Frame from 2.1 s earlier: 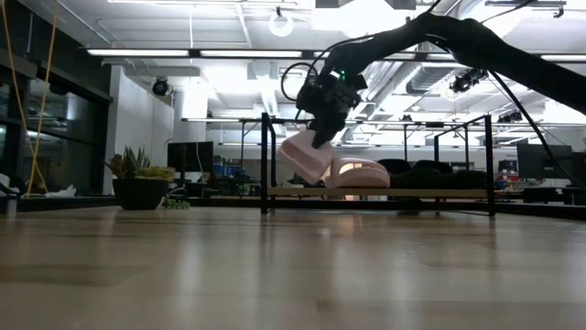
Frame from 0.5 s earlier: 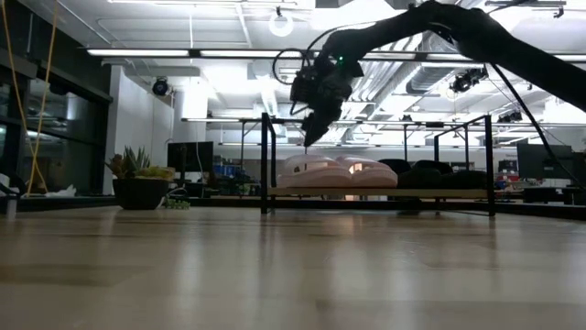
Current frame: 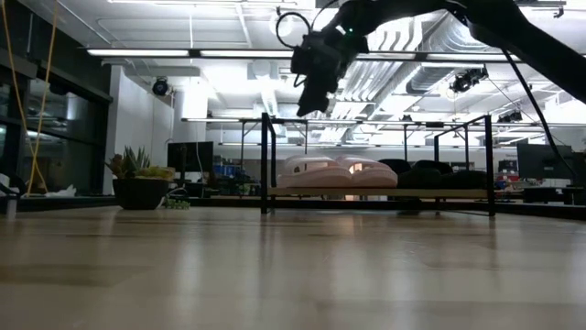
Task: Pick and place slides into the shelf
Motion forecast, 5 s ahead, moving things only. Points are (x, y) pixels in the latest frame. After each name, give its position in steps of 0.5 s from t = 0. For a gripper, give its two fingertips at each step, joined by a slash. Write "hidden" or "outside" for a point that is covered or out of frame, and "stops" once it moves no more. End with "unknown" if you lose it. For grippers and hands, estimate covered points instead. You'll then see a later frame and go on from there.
robot's left gripper: outside outside outside outside outside outside outside outside outside (147, 6)/outside (165, 36)/(155, 25)
robot's right gripper: (301, 105)/(300, 114) (295, 102)/(300, 114) (283, 47)/(283, 62) outside outside outside outside outside outside outside outside

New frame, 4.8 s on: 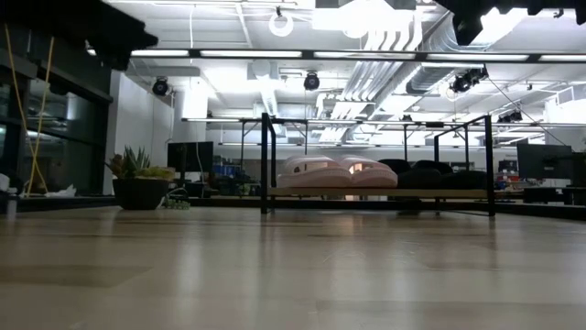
robot's left gripper: (157, 23)/(146, 11) (161, 14)/(148, 3) (167, 36)/(158, 27) (165, 51)/(157, 43) (161, 44)/(151, 35) (156, 43)/(149, 32) (153, 59)/(145, 51) (151, 74)/(143, 68) stops
robot's right gripper: outside outside/(439, 10) outside/(451, 17) (466, 10)/(449, 30) (466, 19)/(449, 37) (465, 22)/(449, 40) (466, 31)/(449, 49) (466, 59)/(449, 73) (460, 112)/(449, 122) (462, 118)/(452, 130) (462, 118)/(452, 130)

